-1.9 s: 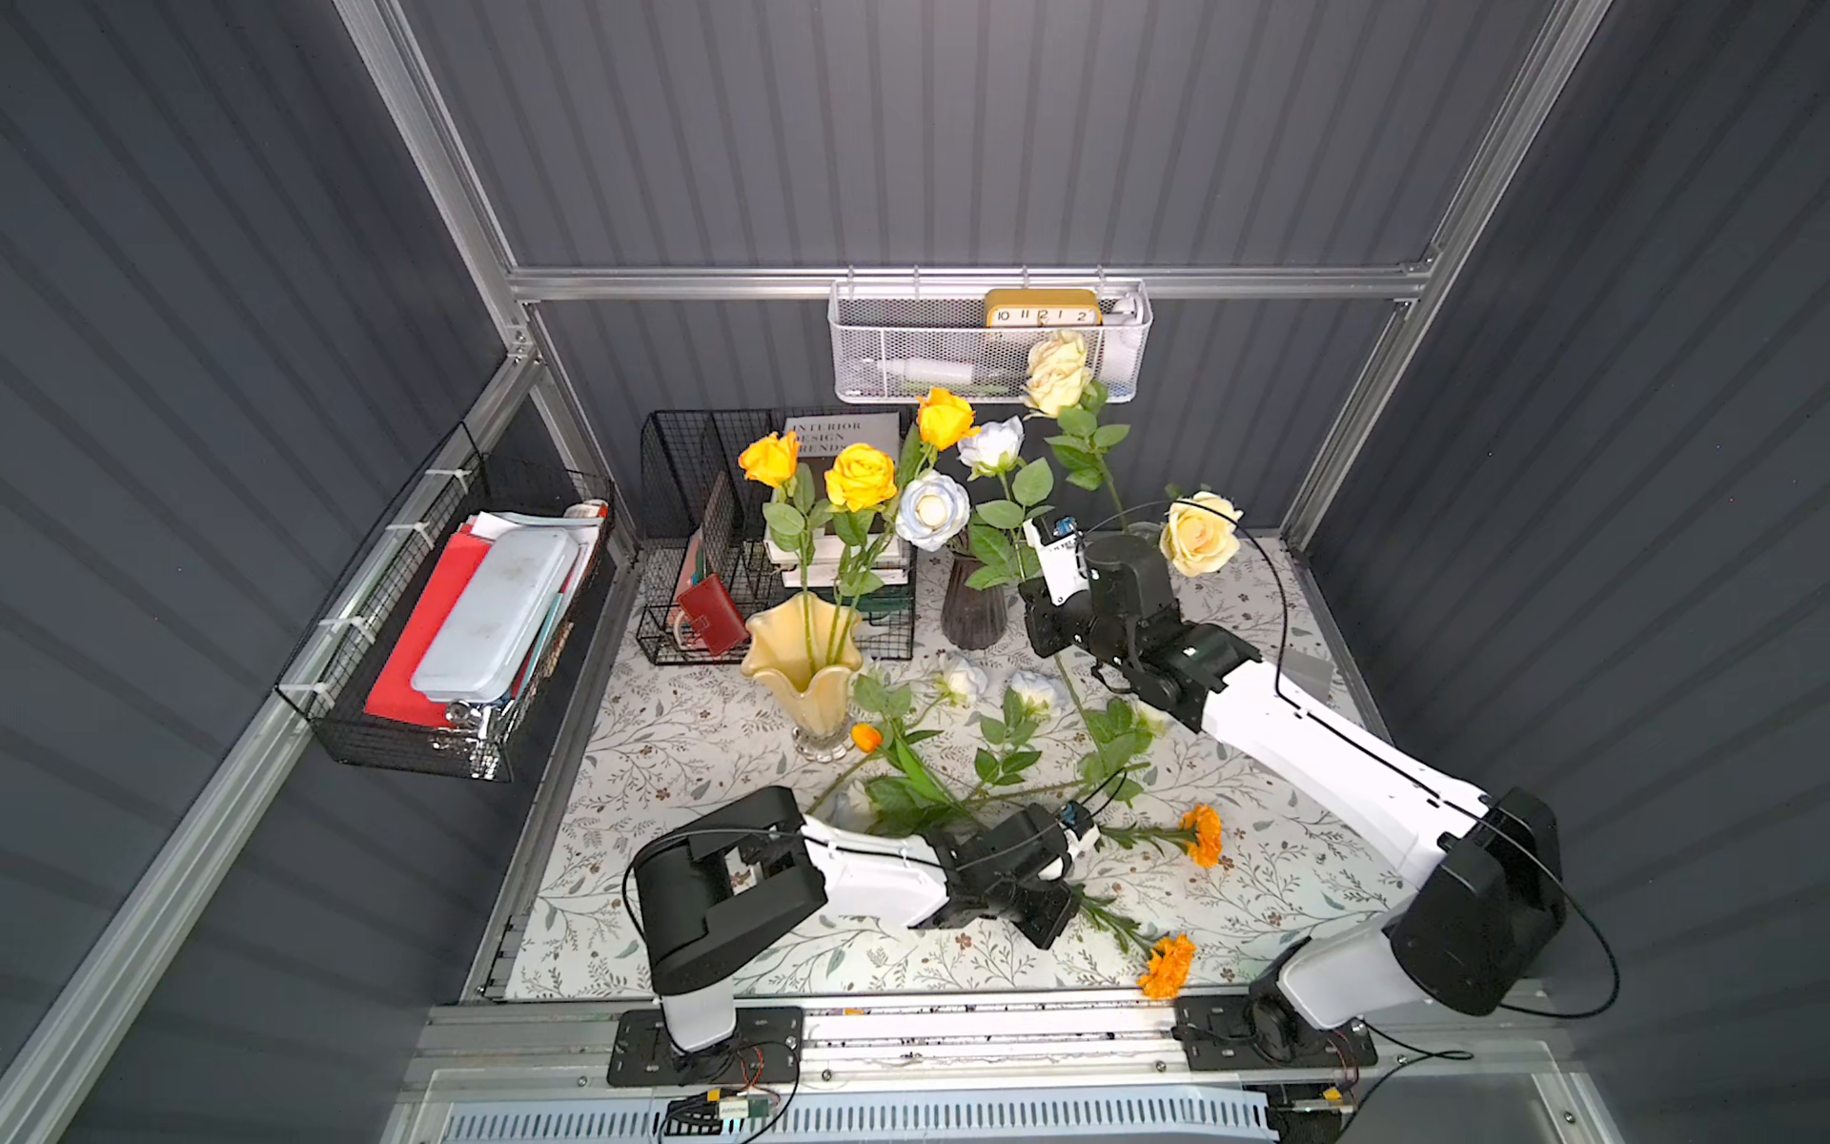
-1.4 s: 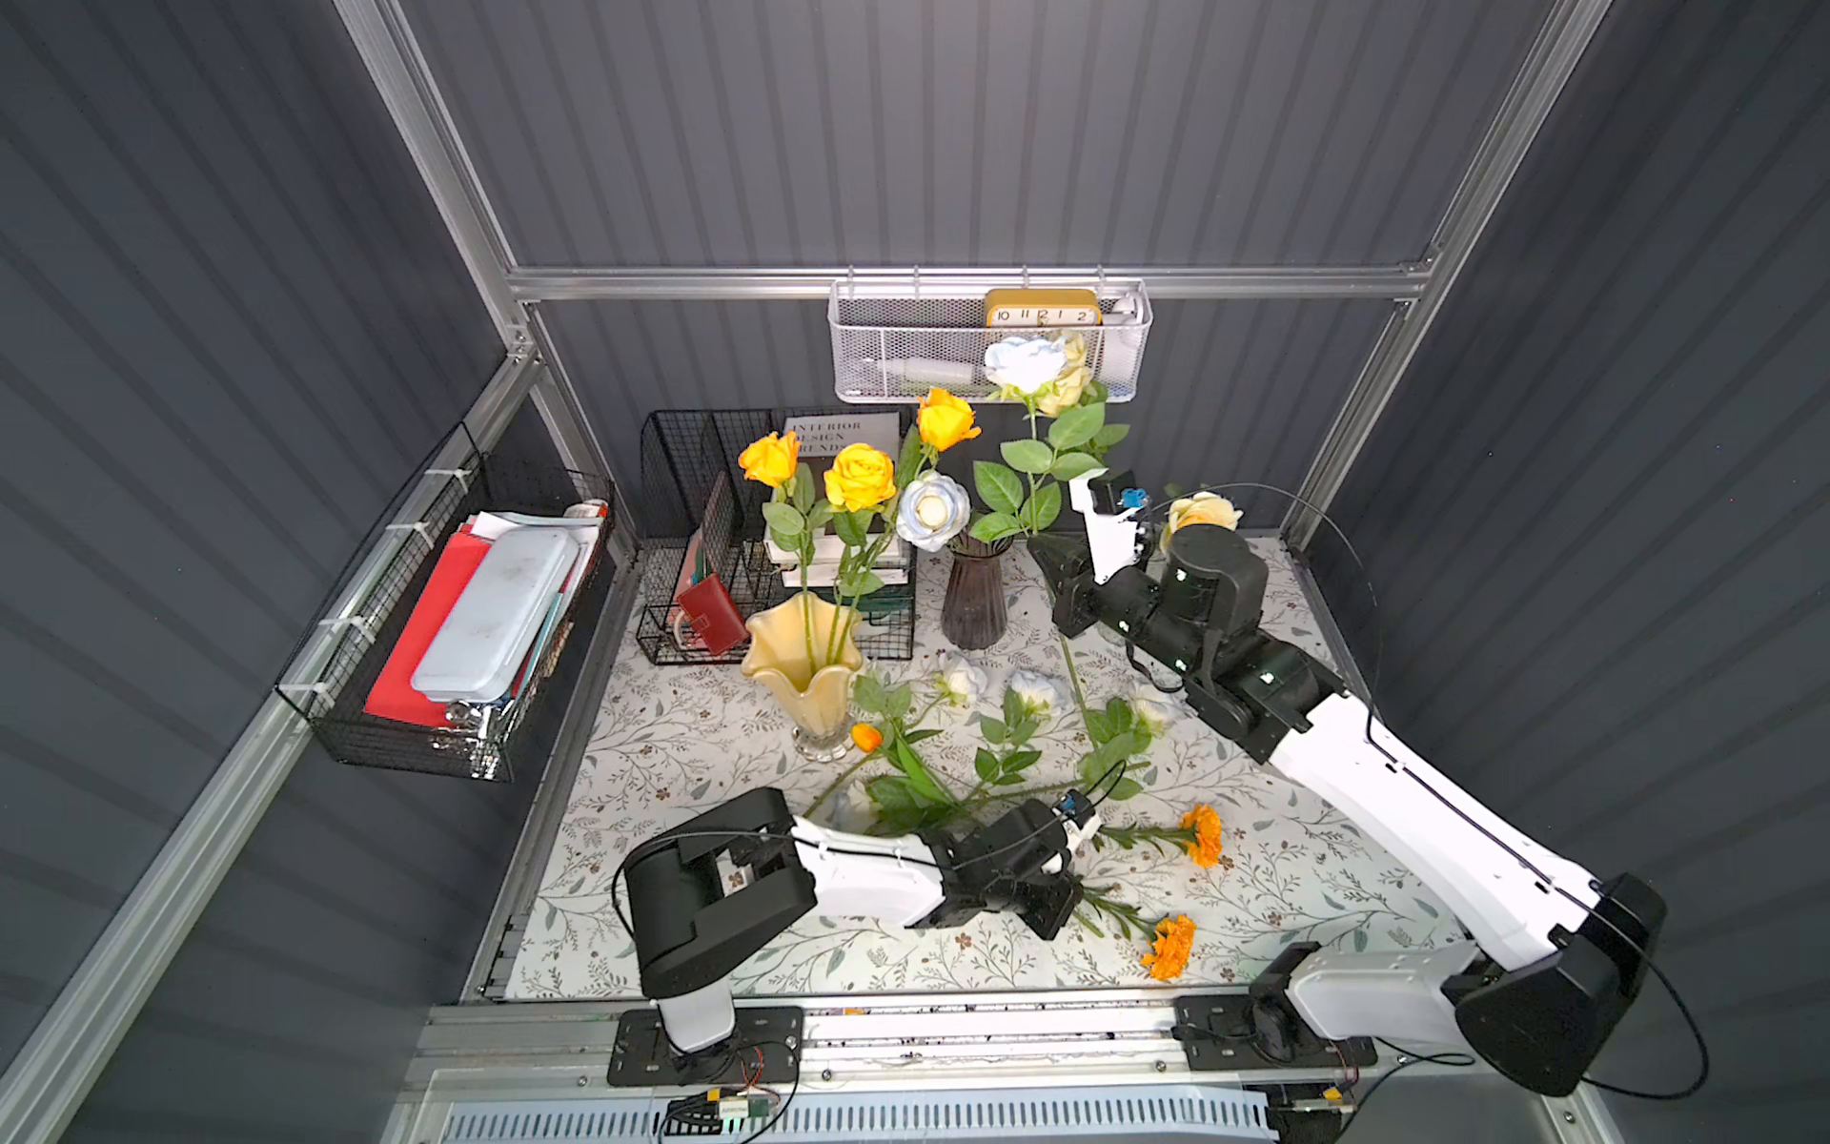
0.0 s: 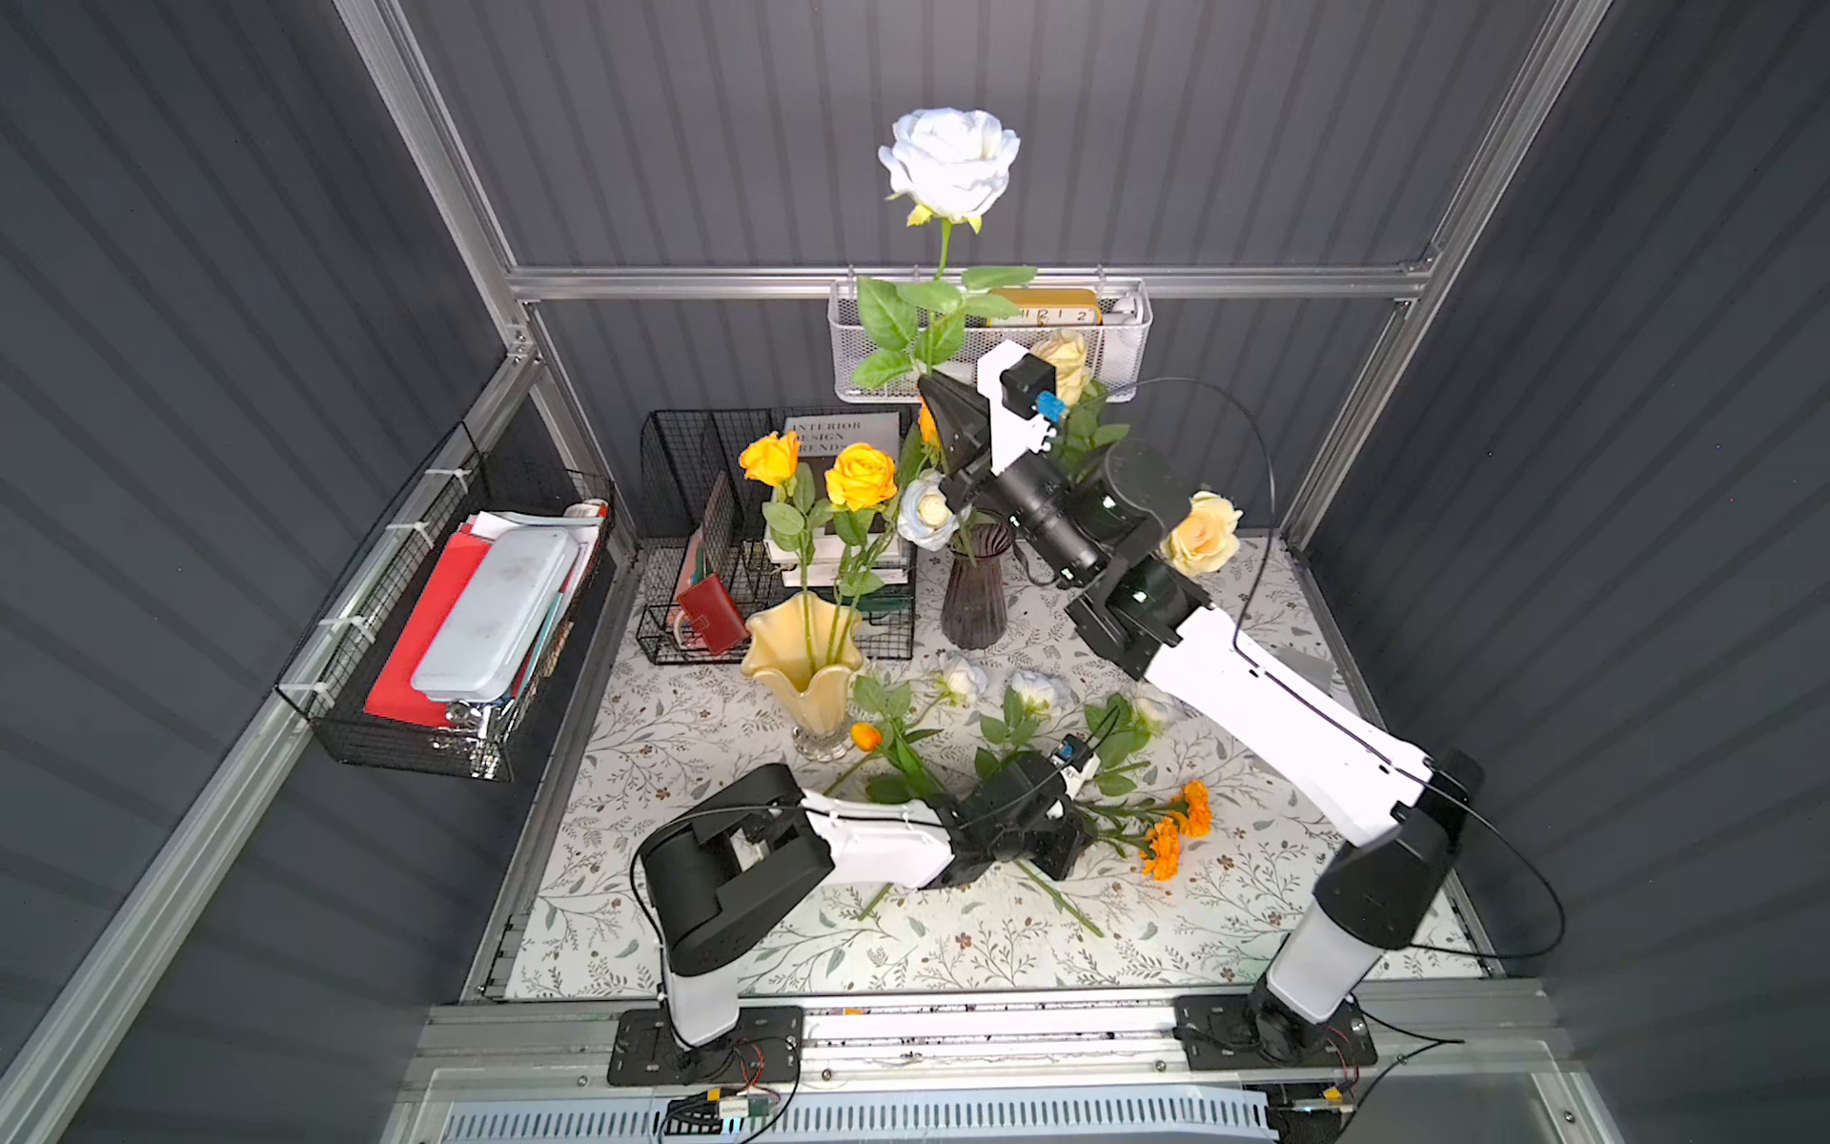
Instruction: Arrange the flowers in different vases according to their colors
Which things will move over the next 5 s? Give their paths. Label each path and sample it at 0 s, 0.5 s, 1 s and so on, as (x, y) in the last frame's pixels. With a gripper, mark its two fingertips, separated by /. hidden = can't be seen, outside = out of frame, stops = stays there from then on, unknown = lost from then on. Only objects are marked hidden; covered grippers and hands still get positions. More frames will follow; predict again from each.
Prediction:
white rose: (946, 292) (986, 271) (1027, 301) (1003, 432) (983, 444) (931, 458) (867, 471) stops
robot's left gripper: (1080, 825)/(1096, 838) (1084, 817)/(1103, 833) (1086, 817)/(1105, 833) (1080, 815)/(1107, 837) (1050, 805)/(1080, 829) (1001, 775)/(1033, 799) (989, 771)/(1018, 797) (992, 763)/(1017, 789) stops
robot's right gripper: (922, 381)/(925, 378) (977, 333)/(981, 331) (991, 345)/(993, 344) (961, 430)/(1003, 413) (997, 439)/(1052, 415) (1028, 483)/(1085, 453) (1038, 525)/(1093, 494) (1055, 543)/(1110, 512) (1072, 556)/(1128, 525) (1093, 580)/(1149, 551) (1109, 601)/(1165, 571)

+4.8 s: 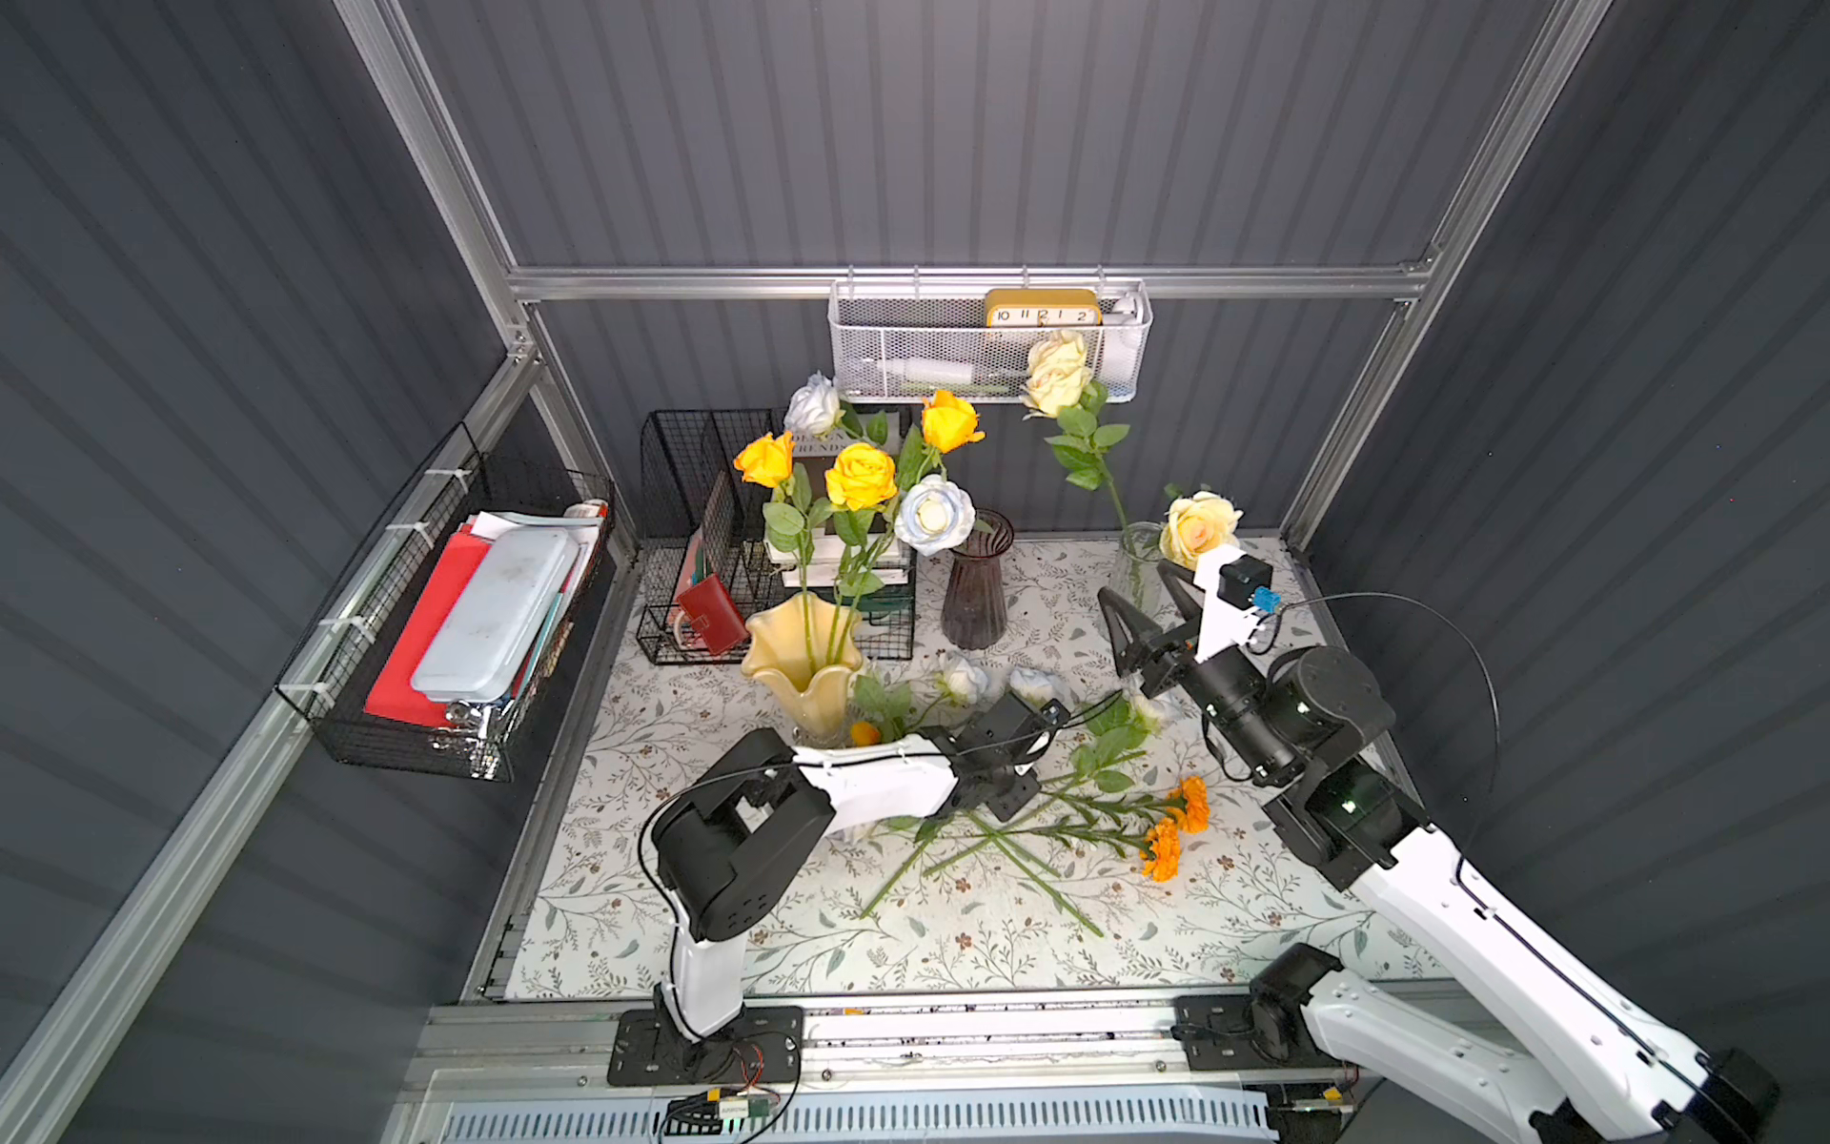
robot's left gripper: (1010, 765)/(1021, 779) (989, 734)/(1010, 761) (999, 754)/(1023, 778) (990, 785)/(1024, 791) (991, 760)/(1015, 772) (982, 731)/(1019, 746) (946, 690)/(986, 693) (928, 699)/(969, 701) (921, 700)/(961, 701) (902, 701)/(944, 701) (888, 709)/(931, 709)
robot's right gripper: (1101, 592)/(1157, 563) (1115, 619)/(1172, 590) (1115, 641)/(1170, 614) (1112, 654)/(1164, 629) (1118, 666)/(1170, 642) (1079, 739)/(1112, 712) (1013, 853)/(1043, 826) (975, 838)/(1004, 815) (980, 826)/(1000, 810) (983, 827)/(990, 821) (989, 786)/(993, 783)

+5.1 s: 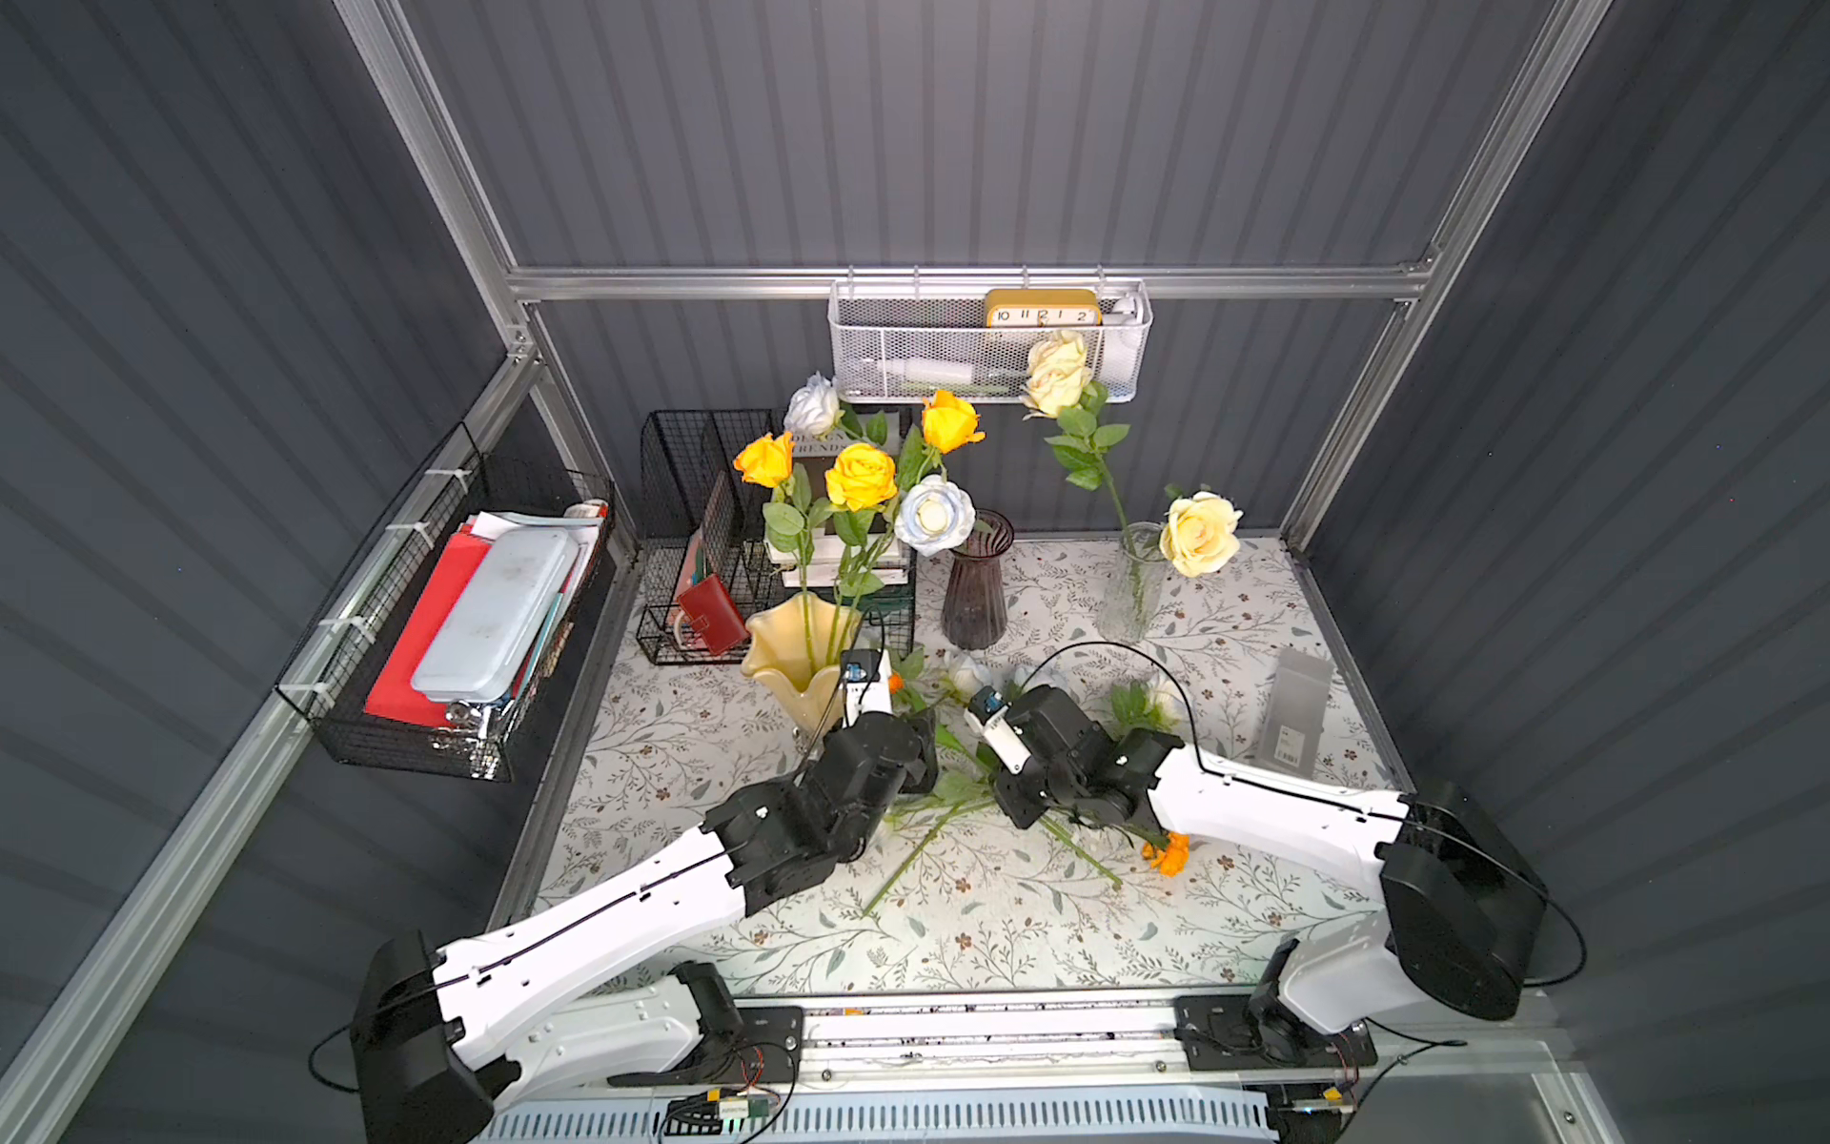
white rose: (961, 729) (966, 745) (966, 746) (966, 746) (966, 743) (965, 731) (961, 708) (937, 653) (916, 612) (914, 606) (960, 666)
orange marigold: (1104, 829) (1106, 837) (1107, 838) (1107, 838) (1107, 838) (1109, 836) (1114, 830) (1125, 827) (1137, 836) (1141, 855) (1141, 855)
robot's left gripper: (886, 711)/(929, 711) (881, 717)/(924, 716) (879, 722)/(925, 722) (877, 726)/(925, 726) (869, 727)/(920, 726) (868, 727)/(919, 726) (867, 731)/(919, 729) (862, 742)/(914, 740) (882, 748)/(931, 747) stops
robot's right gripper: (992, 781)/(995, 777) (994, 792)/(999, 787) (995, 772)/(1008, 761) (966, 794)/(979, 781) (962, 786)/(971, 776) (971, 745)/(974, 744) (978, 735)/(980, 733) (953, 686)/(955, 684) (945, 650)/(947, 648) (931, 627)/(933, 625) (1008, 725)/(1010, 723)

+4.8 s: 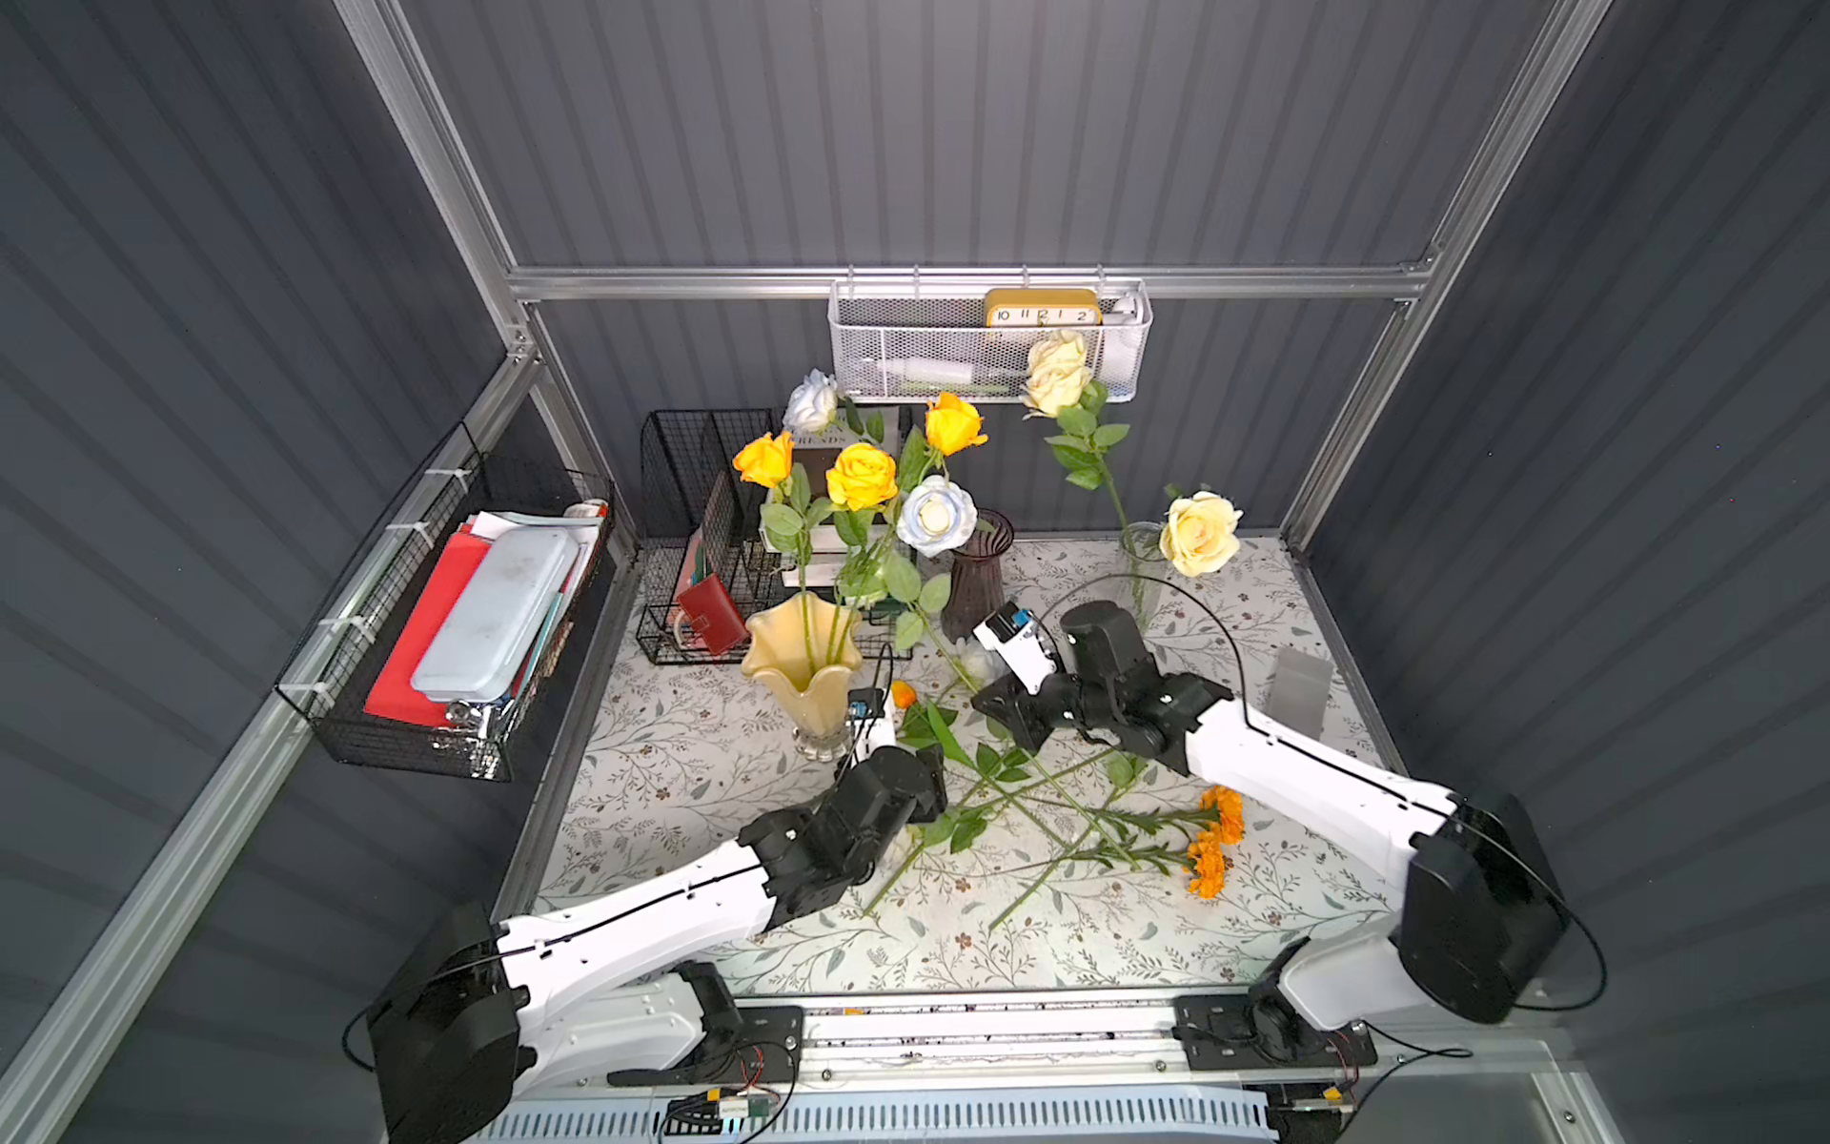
white rose: (935, 635) (998, 712) (1107, 400) (1064, 218) (1032, 206) (992, 389) (1012, 429) (946, 429) (926, 429) stops
robot's right gripper: (974, 701)/(976, 699) (1058, 794)/(1059, 790) (1094, 554)/(1097, 551) (1004, 314)/(1008, 313) (993, 325)/(997, 325) (954, 434)/(987, 425) (1017, 484)/(1079, 459) (994, 751)/(1030, 726) (985, 792)/(1014, 774) stops

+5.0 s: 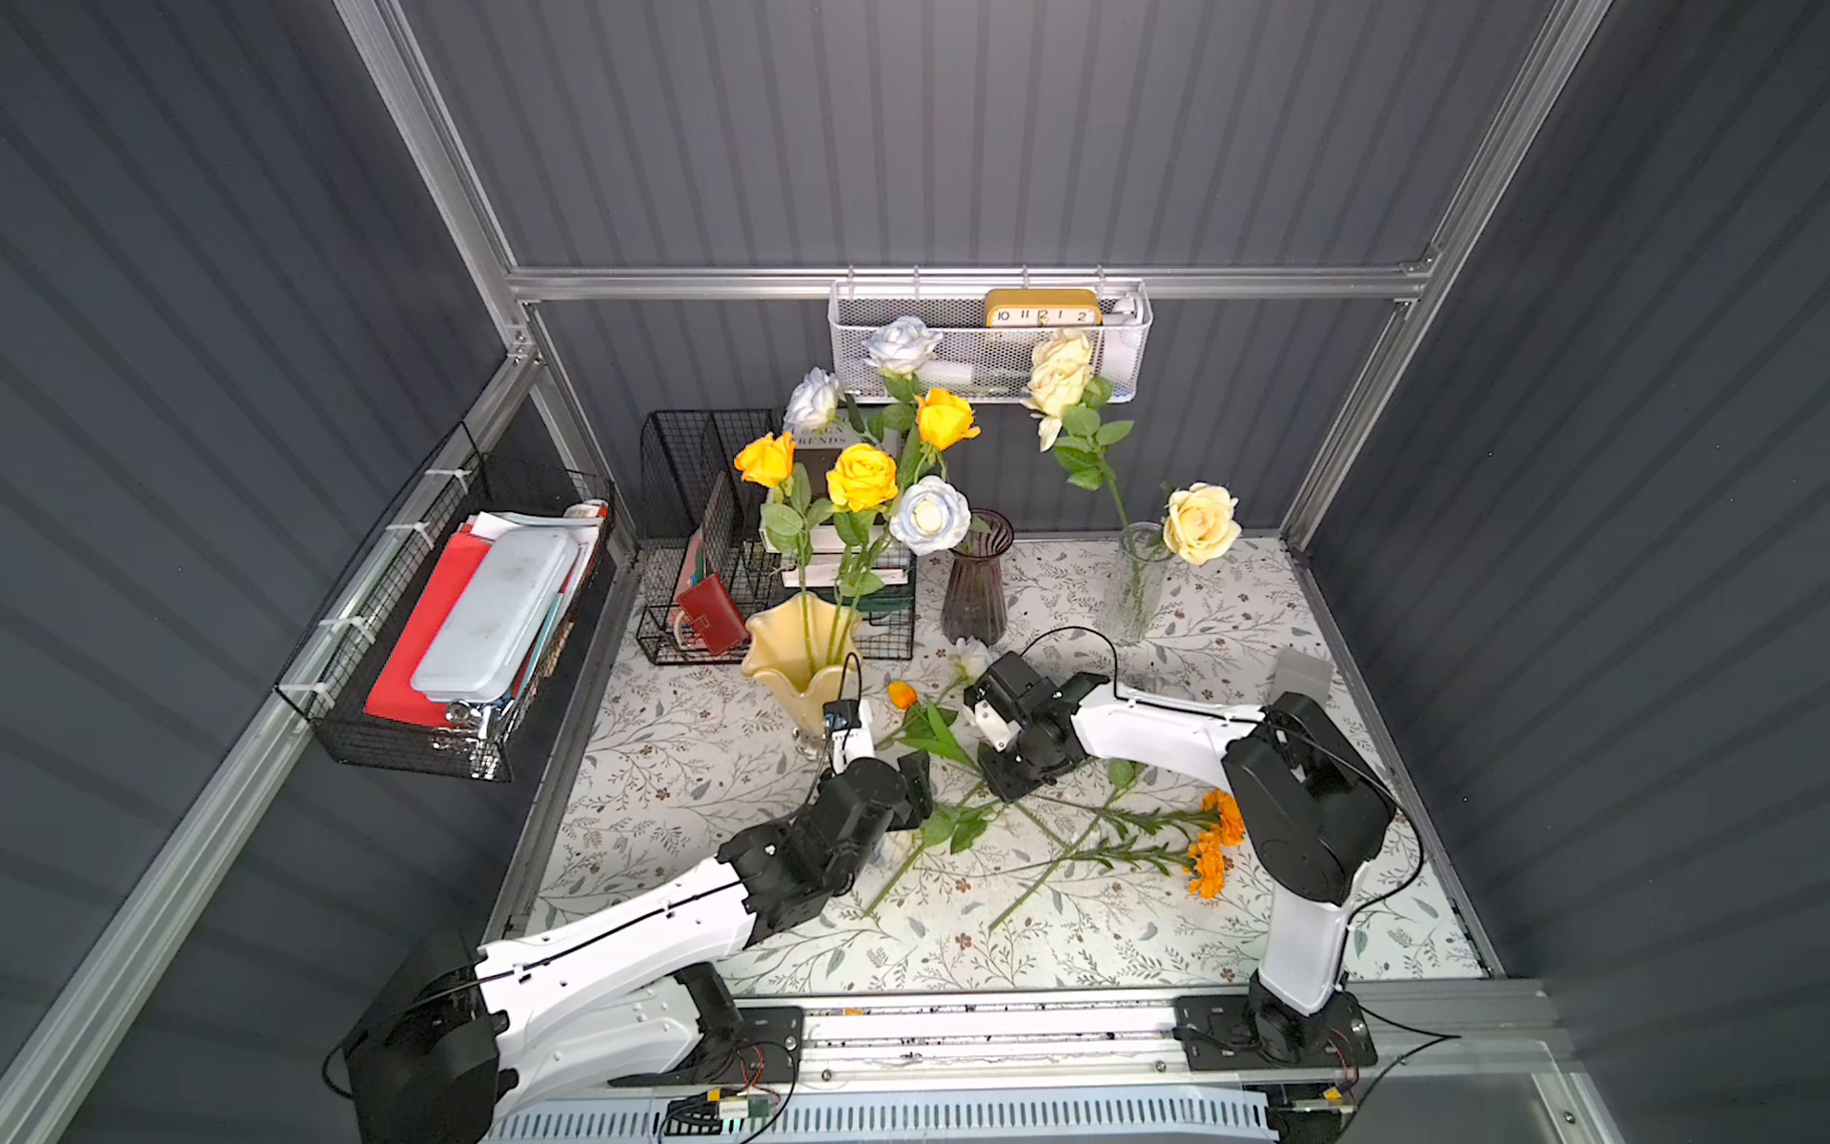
orange marigold: (1158, 818) (1155, 844) (1151, 856) stops
orange marigold: (1141, 855) (1129, 881) (1119, 893) stops
robot's left gripper: (874, 759)/(923, 754) (872, 762)/(921, 757) (872, 762)/(921, 757) (877, 763)/(926, 760) (912, 755)/(961, 761) (1016, 769)/(1050, 803) (1004, 773)/(1030, 813) (1029, 807)/(1039, 860) (1028, 809)/(1032, 859) (1033, 825)/(1034, 868) (1041, 838)/(1041, 846)
robot's right gripper: (991, 790)/(1006, 780) (992, 779)/(996, 777) (1000, 768)/(1002, 766) (979, 810)/(982, 805) (1003, 776)/(1025, 762) (1053, 774)/(1079, 767) (1058, 790)/(1084, 785) (1051, 775)/(1076, 769) stops

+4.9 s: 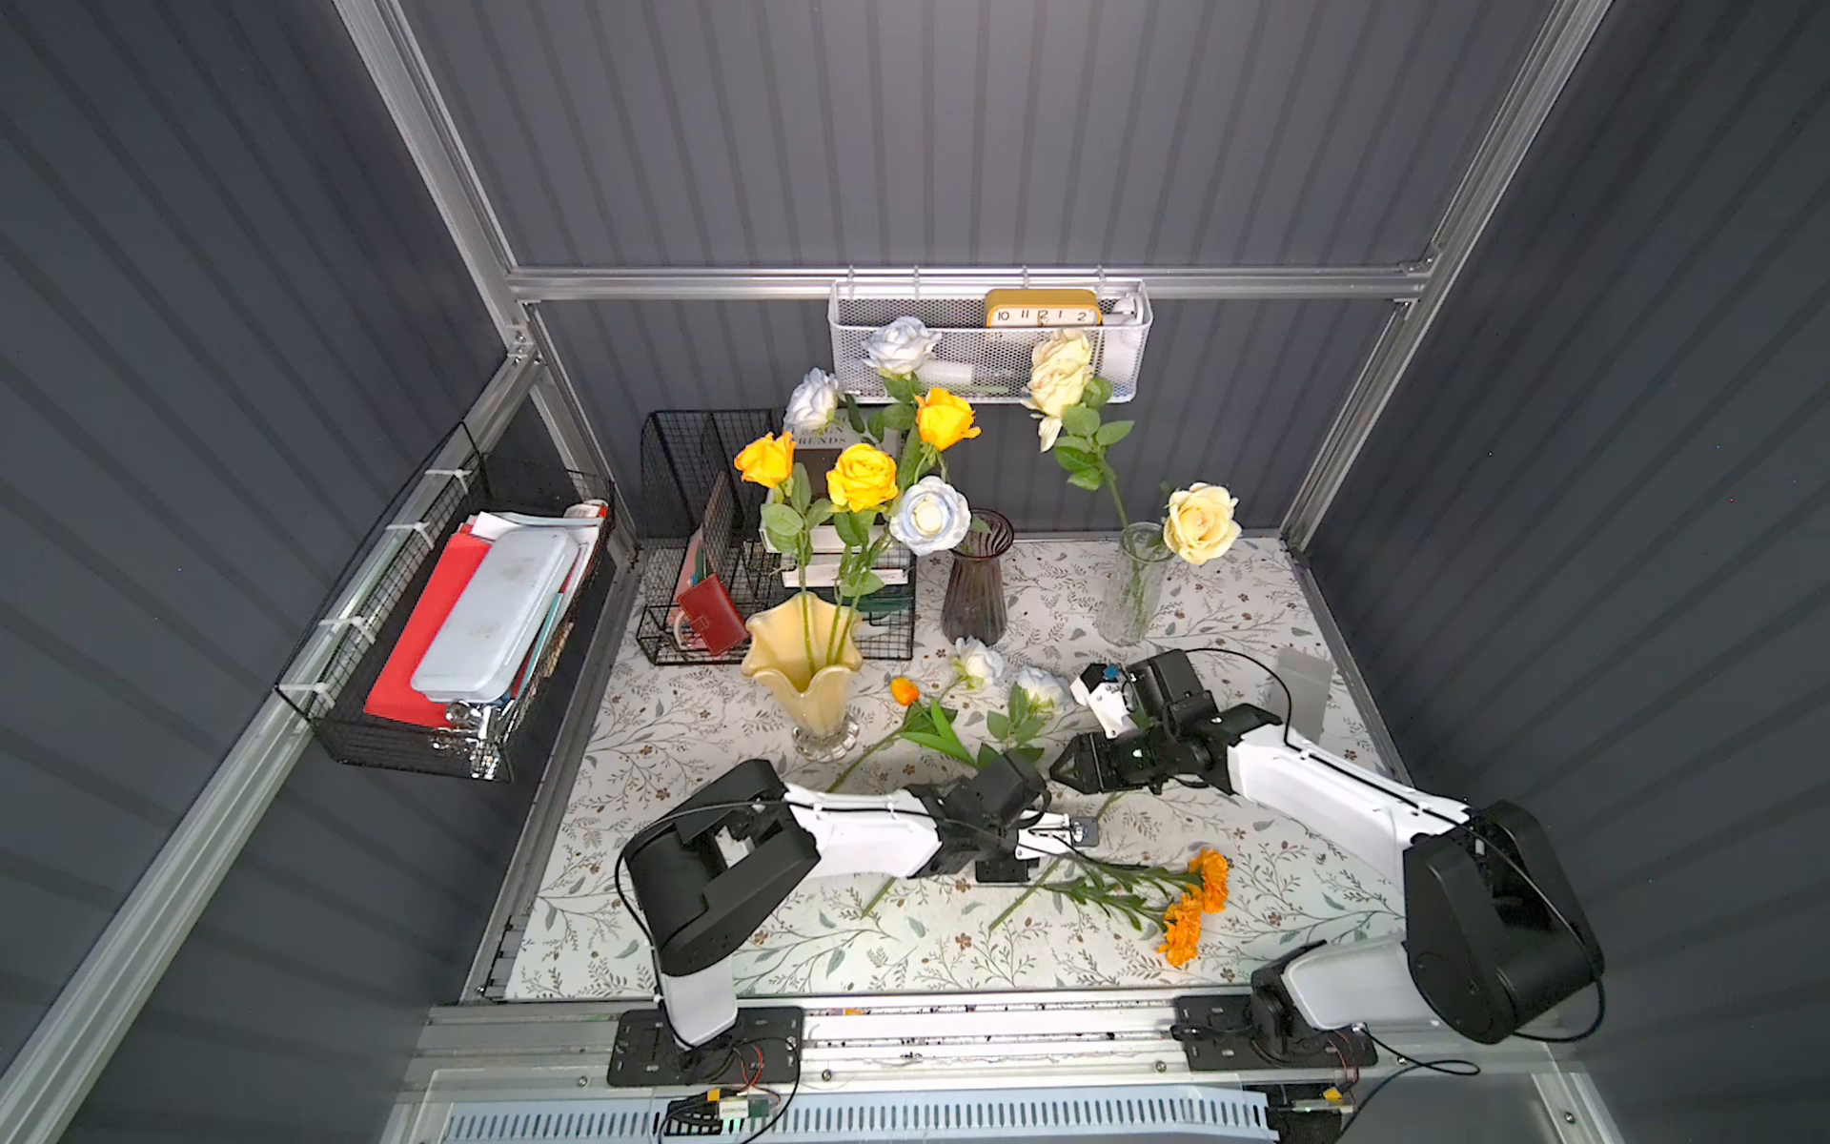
orange marigold: (1144, 872) (1146, 824) (1167, 736) (1168, 561) (872, 314) (773, 346) (786, 486) (771, 538) (747, 559) (722, 579) (715, 586)
robot's left gripper: (1037, 831)/(1038, 851) (1044, 836)/(1044, 837) (1063, 777)/(1063, 778) (1086, 615)/(1087, 615) (871, 406)/(872, 406) (764, 482)/(765, 482) (778, 538)/(811, 543) (756, 559)/(831, 565) (895, 651)/(963, 676) (1014, 769)/(1055, 834) (997, 784)/(1029, 854)
robot's right gripper: (1052, 774)/(1073, 770) (1061, 767)/(1085, 764) (1122, 706)/(1156, 697) (1155, 705)/(1156, 702) (1111, 750)/(1112, 748) (1083, 743)/(1084, 741) (1078, 745)/(1081, 742) (1075, 746)/(1080, 740) (1082, 738)/(1092, 730) (1111, 731)/(1123, 733) (1110, 740)/(1122, 743)

